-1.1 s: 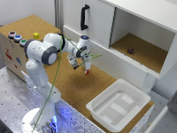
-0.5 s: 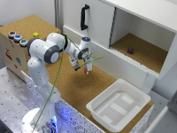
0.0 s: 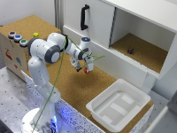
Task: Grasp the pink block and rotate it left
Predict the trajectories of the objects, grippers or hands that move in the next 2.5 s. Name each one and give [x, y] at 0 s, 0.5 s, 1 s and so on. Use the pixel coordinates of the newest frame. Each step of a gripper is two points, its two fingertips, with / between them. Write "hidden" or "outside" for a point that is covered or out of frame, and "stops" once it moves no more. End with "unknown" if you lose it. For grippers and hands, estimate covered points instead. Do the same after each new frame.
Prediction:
pink block: [86, 70] [85, 70] [82, 69] [79, 68] [75, 69] [73, 68]
gripper: [89, 68]/[87, 65] [88, 67]/[87, 65] [85, 65]/[83, 63] [82, 65]/[79, 65] [76, 65]/[74, 66] [75, 64]/[73, 66]

